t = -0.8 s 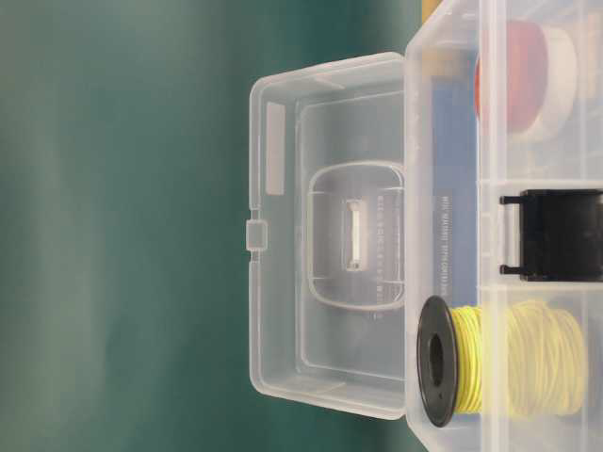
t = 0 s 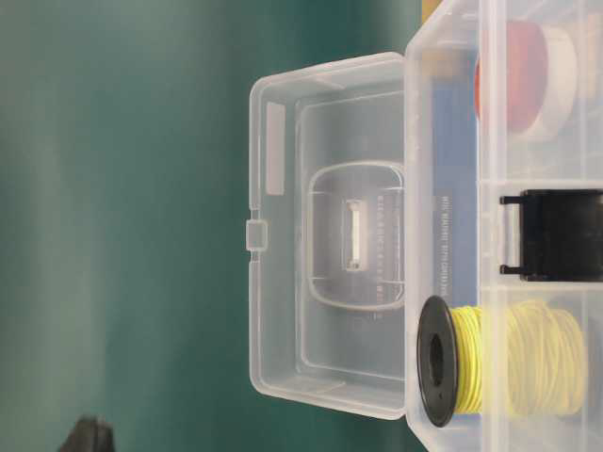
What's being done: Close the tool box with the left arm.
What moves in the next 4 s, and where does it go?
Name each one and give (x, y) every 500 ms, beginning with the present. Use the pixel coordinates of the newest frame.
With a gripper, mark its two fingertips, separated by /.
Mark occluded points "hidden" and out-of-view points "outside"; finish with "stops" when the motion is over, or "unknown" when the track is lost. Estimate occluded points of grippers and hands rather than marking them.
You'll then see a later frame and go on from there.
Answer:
clear plastic toolbox lid: (328, 236) (328, 236) (328, 236) (327, 236) (308, 236) (316, 234) (408, 227) stops
black robot gripper: outside outside outside (286, 273)/(281, 269) (235, 282)/(229, 276) (220, 325)/(212, 316) (298, 430)/(292, 415) outside outside

